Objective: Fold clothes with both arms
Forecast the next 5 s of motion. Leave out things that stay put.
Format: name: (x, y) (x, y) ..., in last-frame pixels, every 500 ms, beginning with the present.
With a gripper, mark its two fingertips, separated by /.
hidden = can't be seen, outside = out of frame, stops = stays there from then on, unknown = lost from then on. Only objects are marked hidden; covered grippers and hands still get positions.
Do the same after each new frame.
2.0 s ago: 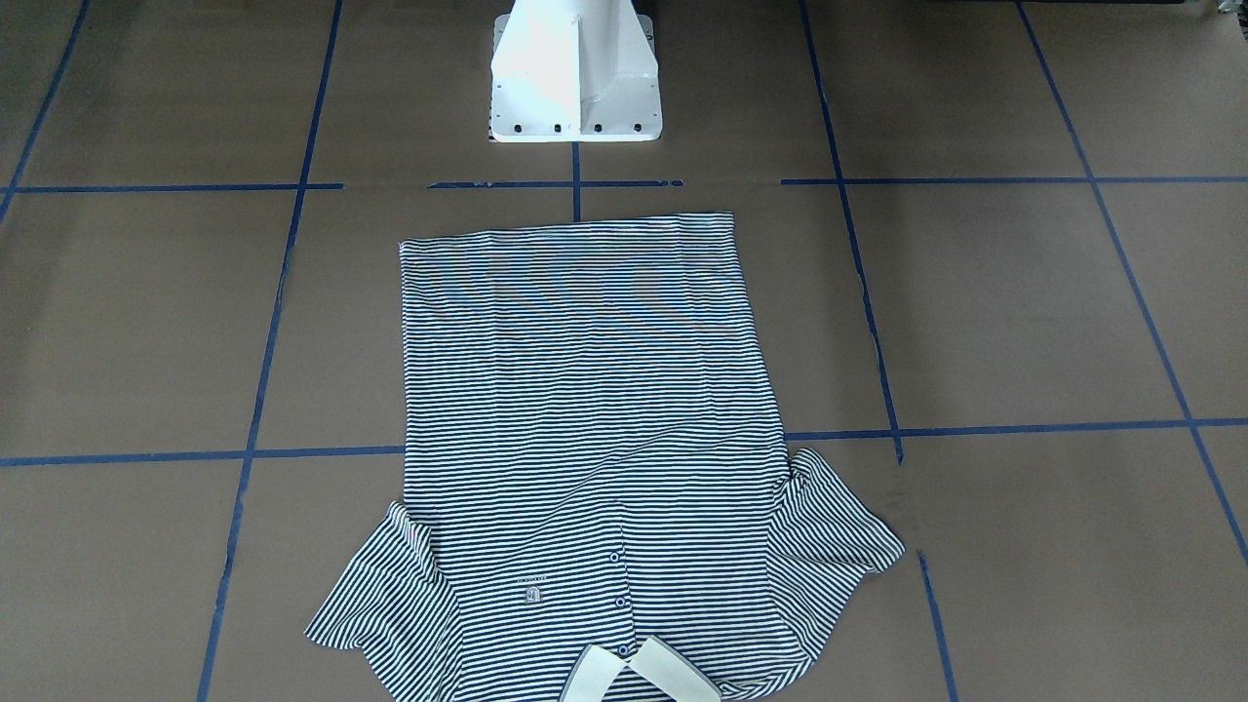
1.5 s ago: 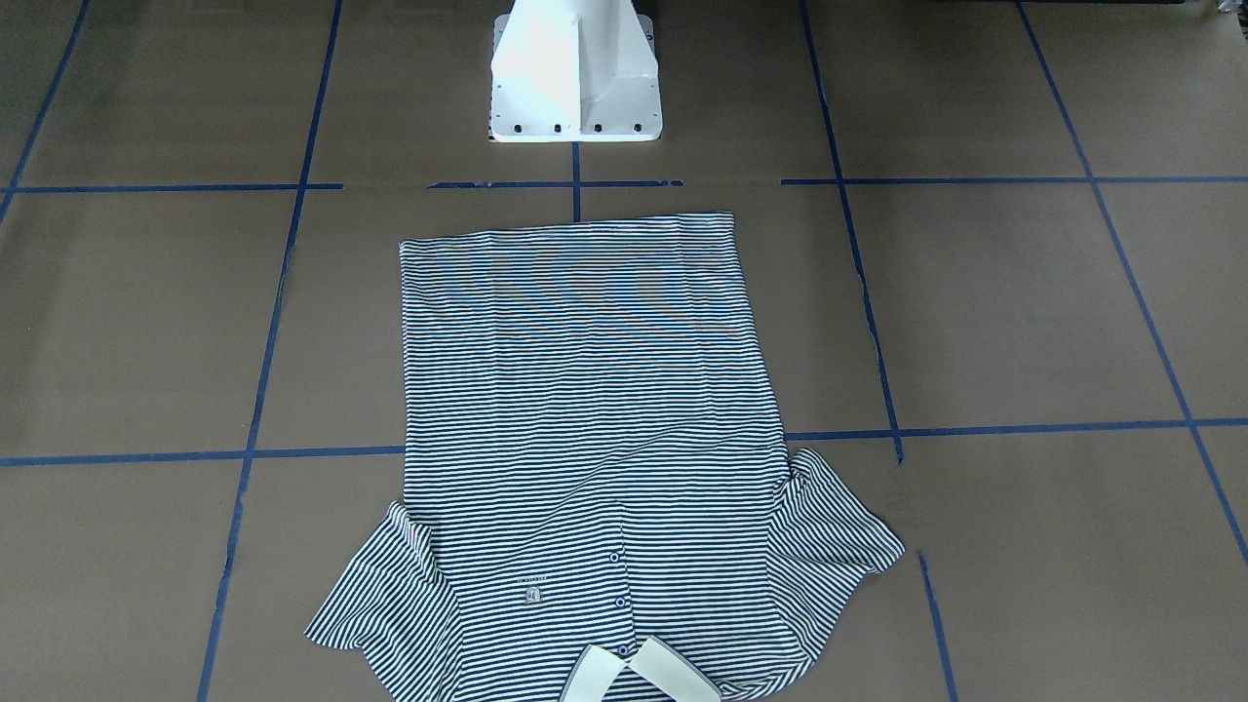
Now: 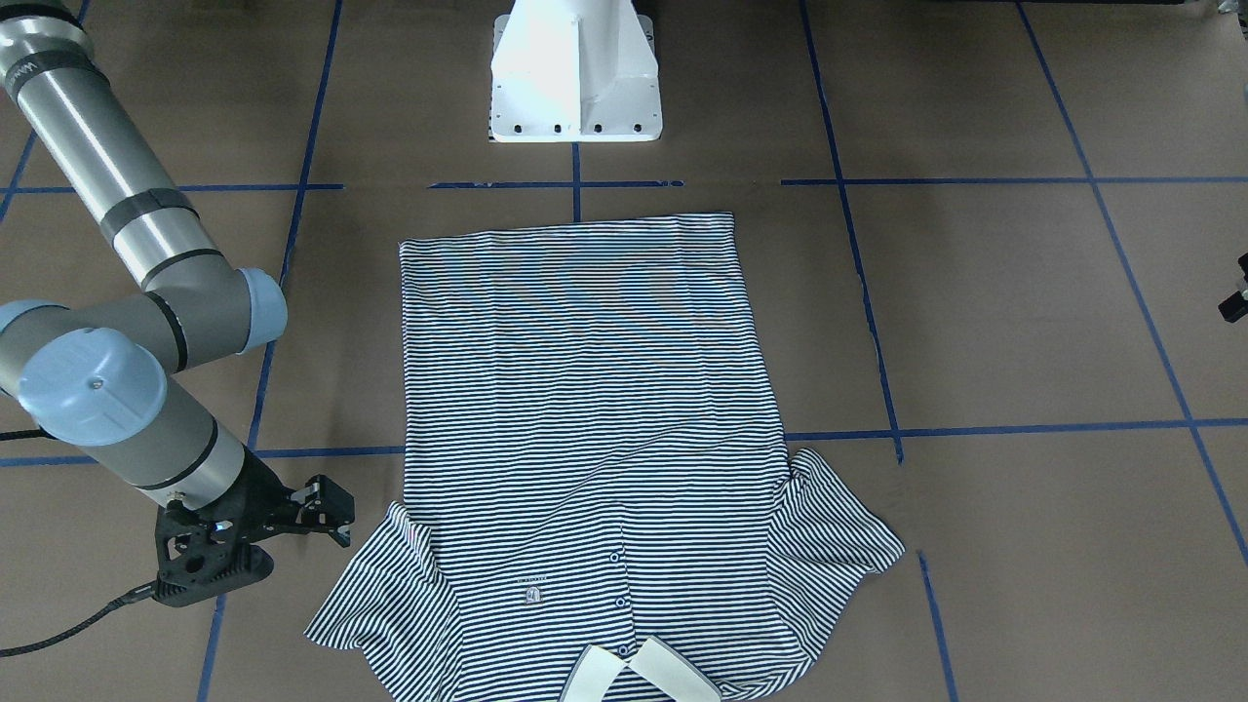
robot's left gripper: outside/(1229, 318) outside/(1228, 323) outside/(1226, 320) outside/(1226, 319) outside/(1226, 319) outside/(1226, 321) outside/(1226, 322) outside/(1226, 322) outside/(1225, 320) (1245, 375)/(1162, 340) (1058, 417)/(978, 395)
robot's right gripper: (343, 540)/(264, 566) (360, 586)/(285, 609) (352, 612)/(281, 631) (343, 618)/(282, 633) (325, 626)/(308, 630) (338, 624)/(338, 624) (409, 583)/(409, 583) (509, 579)/(508, 579) (528, 594)/(519, 597) (566, 552)/(506, 572) (510, 498)/(420, 521)

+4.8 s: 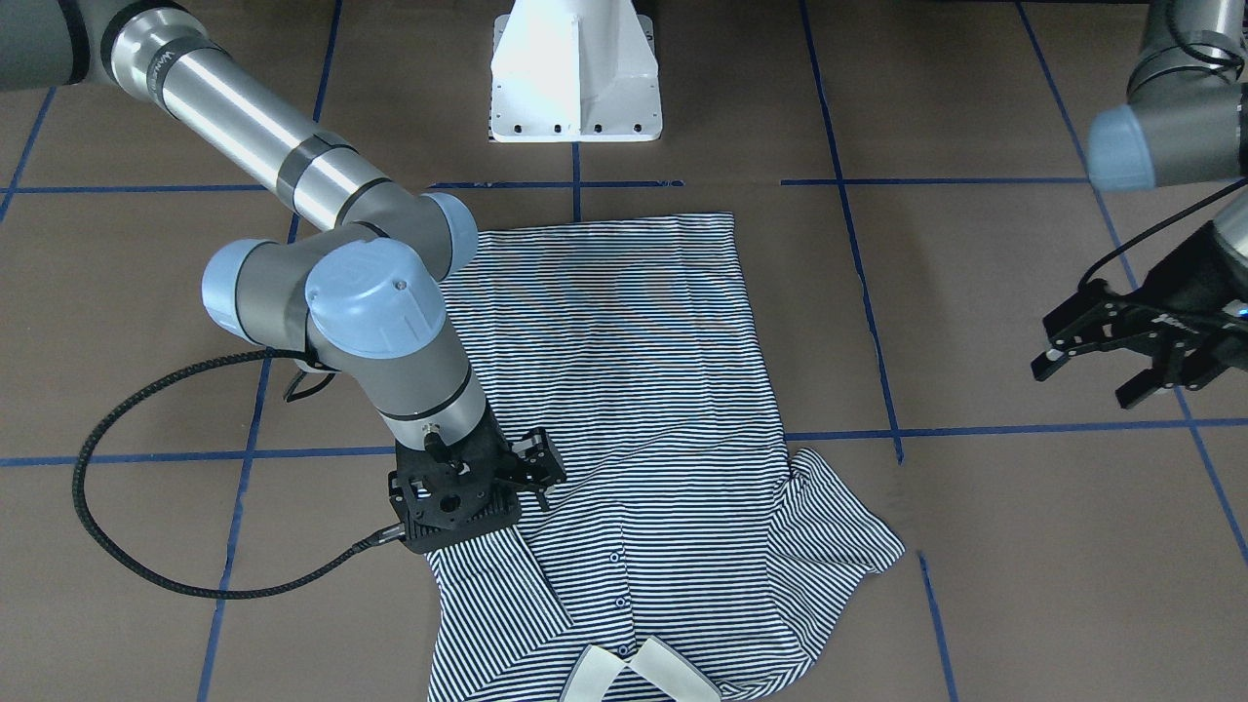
robot's left gripper: (1122, 403)/(1042, 376) (977, 454)/(898, 446) (965, 537)/(891, 548) (930, 550)/(862, 565) (924, 552)/(861, 564) (921, 553)/(864, 563) (915, 556)/(871, 564) (890, 563)/(890, 563) (856, 551)/(855, 551) (712, 550)/(712, 550) (699, 573)/(698, 573)
robot's right gripper: (542, 509)/(458, 536) (402, 496)/(306, 514) (310, 470)/(214, 491) (294, 446)/(196, 473) (292, 431)/(194, 461) (302, 429)/(206, 458) stops

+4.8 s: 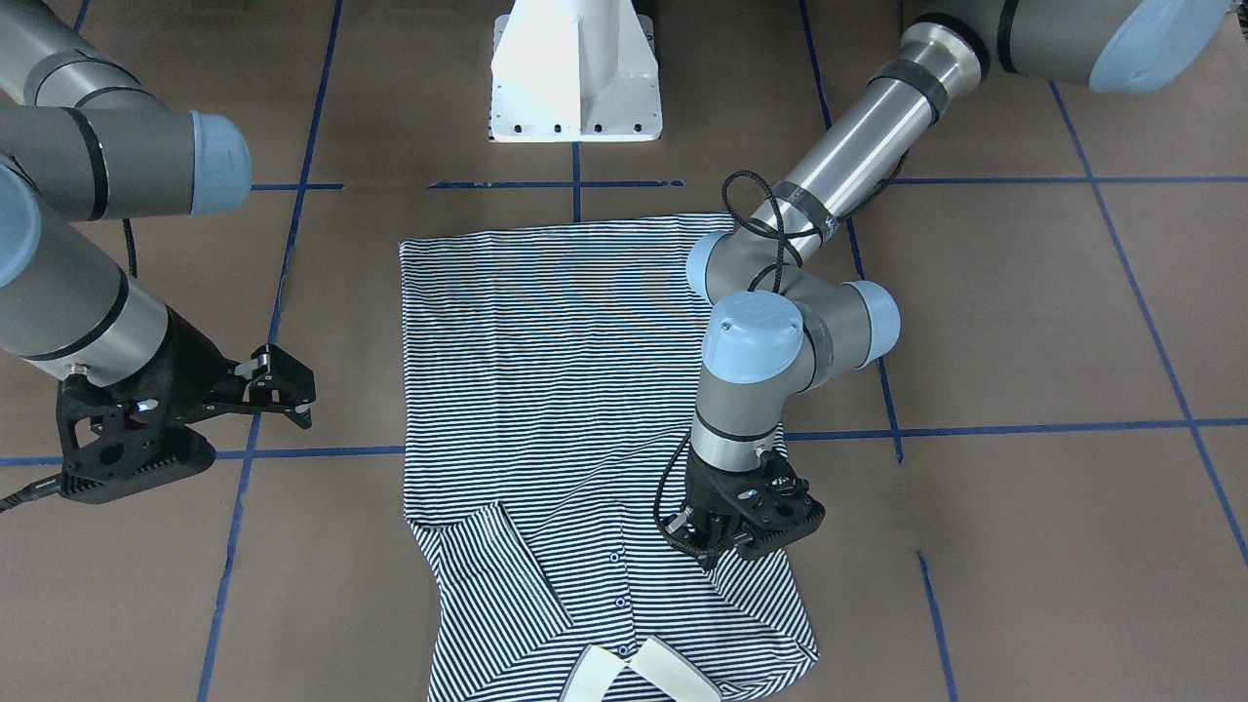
robot's left gripper: (703, 567)/(703, 568) (692, 578)/(691, 578) (693, 580)/(679, 584) (696, 511)/(630, 523) (780, 369)/(706, 370) (799, 309)/(722, 306) (793, 302)/(715, 298) (792, 301)/(714, 296) (794, 303)/(716, 299) (794, 305)/(716, 301) (779, 252)/(711, 257)
robot's right gripper: (305, 420)/(211, 450) (304, 420)/(210, 449) (298, 421)/(205, 450) (296, 400)/(209, 424) (374, 298)/(300, 305) (437, 250)/(373, 250) (440, 248)/(378, 247) (434, 254)/(378, 253) (424, 257)/(394, 256) (411, 255)/(410, 255) (408, 238)/(407, 238)

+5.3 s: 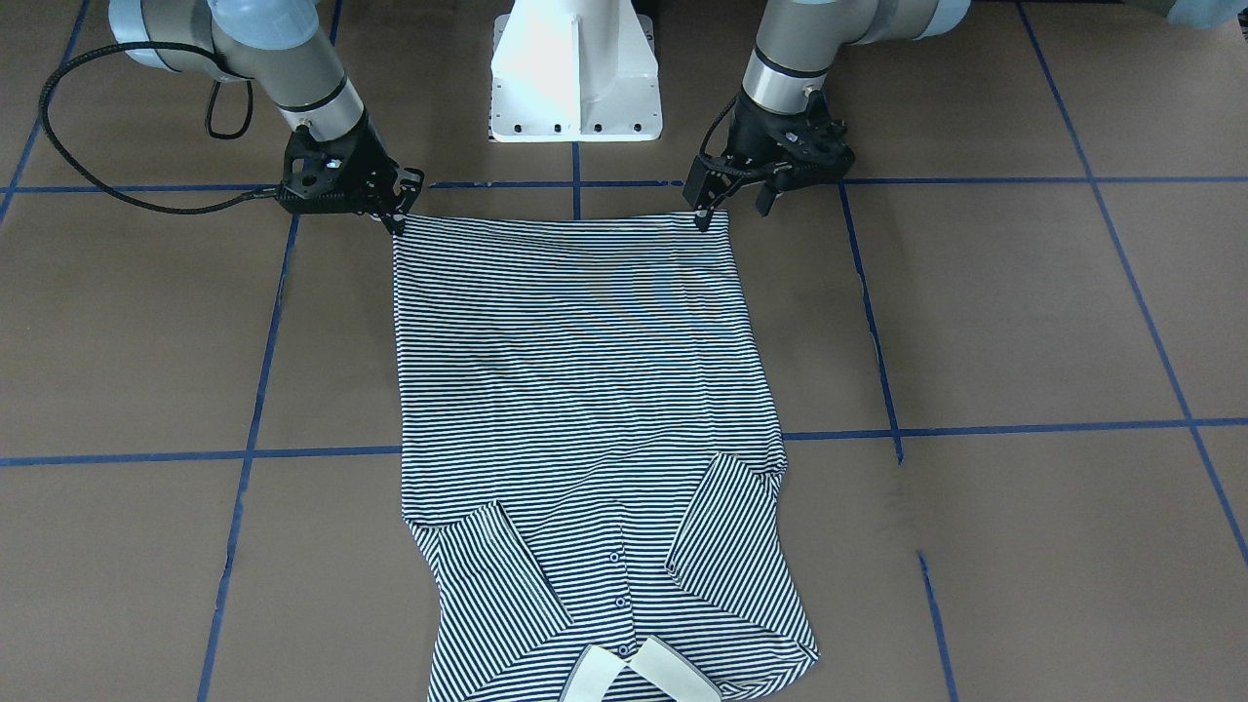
striped polo shirt: (595, 472) (595, 472) (595, 472) (595, 472) (595, 472) (595, 472) (593, 469) (591, 465) (580, 420) (564, 357) (566, 387)
robot's left gripper: (758, 216)/(701, 230) (738, 194)/(689, 215) (743, 202)/(696, 224) (747, 204)/(701, 227) (746, 208)/(704, 230) (740, 211)/(703, 229) (725, 216)/(708, 225) (706, 210)/(704, 210) (704, 172)/(703, 172) (697, 100)/(695, 100) (701, 93)/(699, 94)
robot's right gripper: (401, 231)/(400, 231) (399, 230)/(398, 230) (401, 230)/(399, 230) (401, 230)/(400, 230) (401, 230)/(400, 230) (399, 231)/(398, 231) (397, 232)/(396, 232) (394, 232)/(393, 232) (374, 197)/(372, 198) (390, 113)/(389, 113) (390, 129)/(388, 129)

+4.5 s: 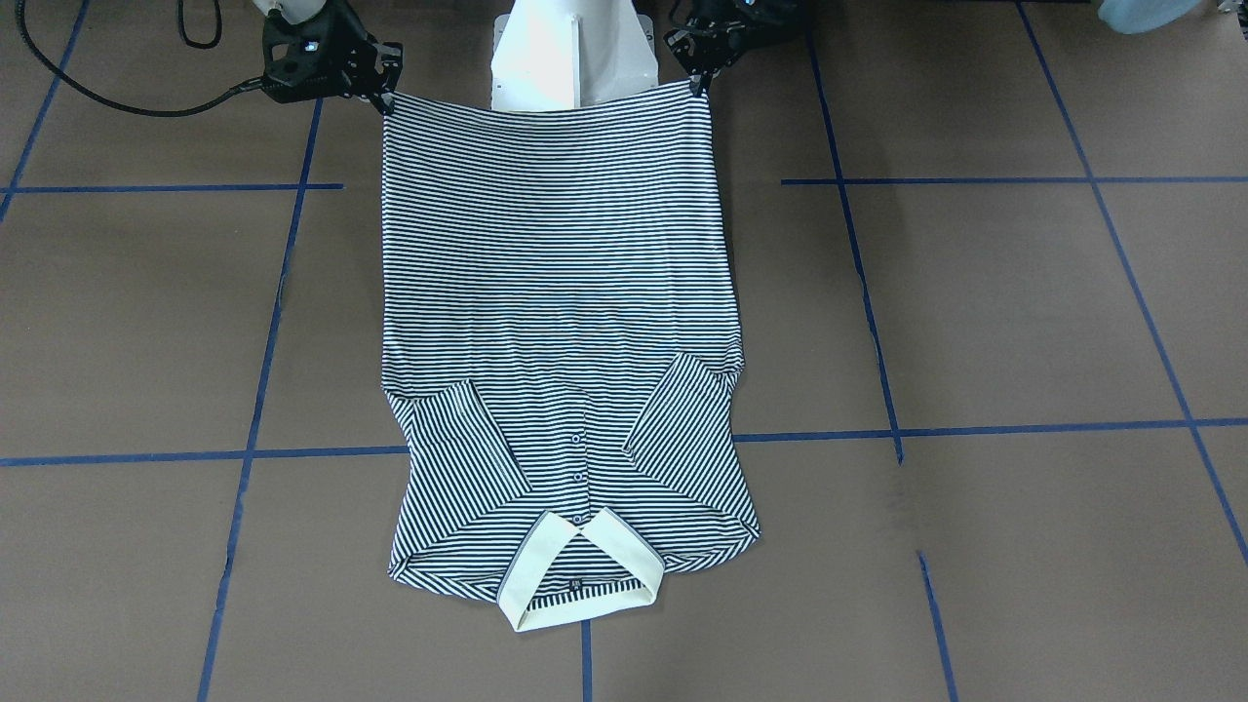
striped polo shirt: (564, 353) (566, 389) (569, 425) (572, 444) (577, 455) (581, 466) stops
robot's left gripper: (697, 98)/(696, 98) (702, 95)/(700, 96) (742, 190)/(740, 191) (765, 353)/(764, 353) (800, 458)/(799, 459) (805, 495)/(804, 496) (794, 503)/(792, 504) (784, 504)/(779, 506) (807, 495)/(761, 512) (803, 462)/(738, 483) (801, 457)/(736, 477)
robot's right gripper: (391, 111)/(390, 112) (389, 133)/(388, 133) (383, 243)/(382, 244) (395, 396)/(393, 396) (410, 507)/(409, 507) (377, 564)/(375, 564) (385, 573)/(384, 572) (408, 562)/(404, 562) (423, 548)/(361, 549) (394, 421)/(323, 429) (410, 371)/(344, 380)

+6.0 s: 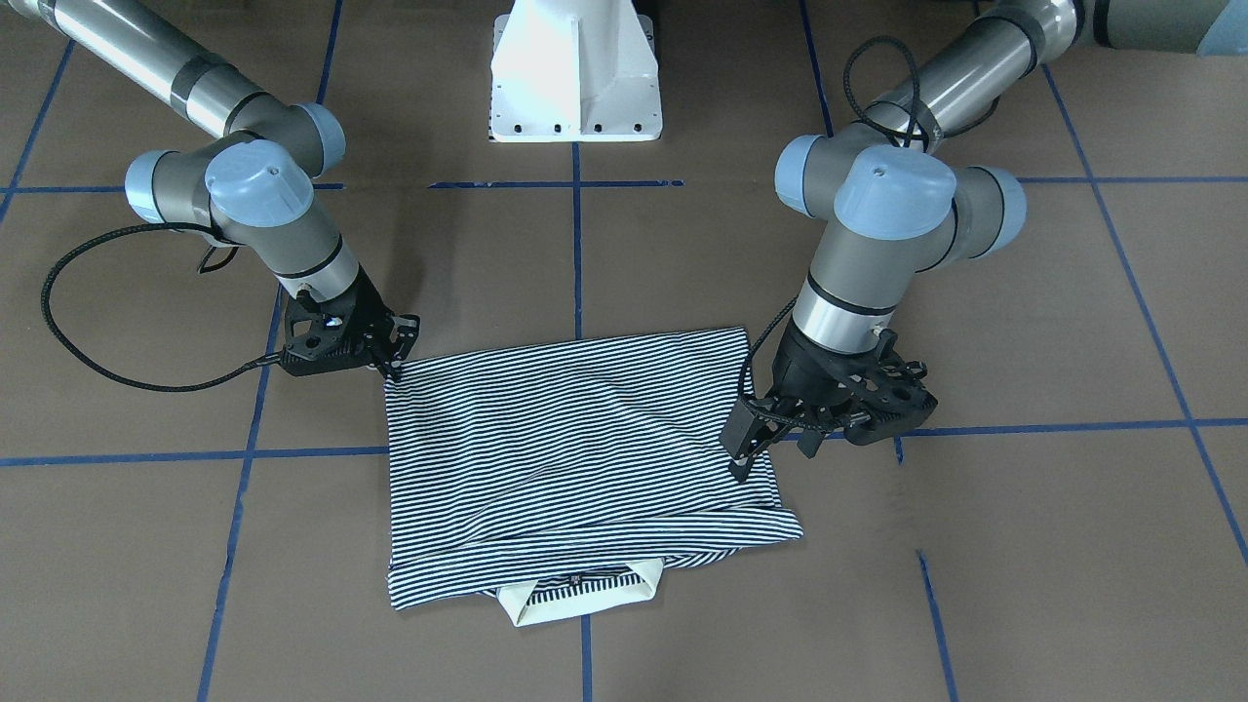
striped polo shirt: (581, 466) (545, 432) (501, 380) (454, 308) (447, 293) (443, 283) (443, 283) (443, 283) (450, 287) (460, 293) (470, 298)
robot's left gripper: (802, 457)/(737, 478) (799, 456)/(734, 476) (787, 448)/(722, 466) (768, 430)/(704, 447) (736, 396)/(671, 410) (671, 293)/(616, 316) (651, 255)/(606, 282) (658, 253)/(617, 279) (646, 264)/(627, 275) (635, 269)/(633, 270) (671, 314)/(669, 315)
robot's right gripper: (400, 375)/(394, 377) (393, 358)/(390, 359) (366, 233)/(364, 233) (364, 133)/(362, 133) (396, 111)/(368, 112) (436, 134)/(371, 141) (429, 156)/(363, 163) stops

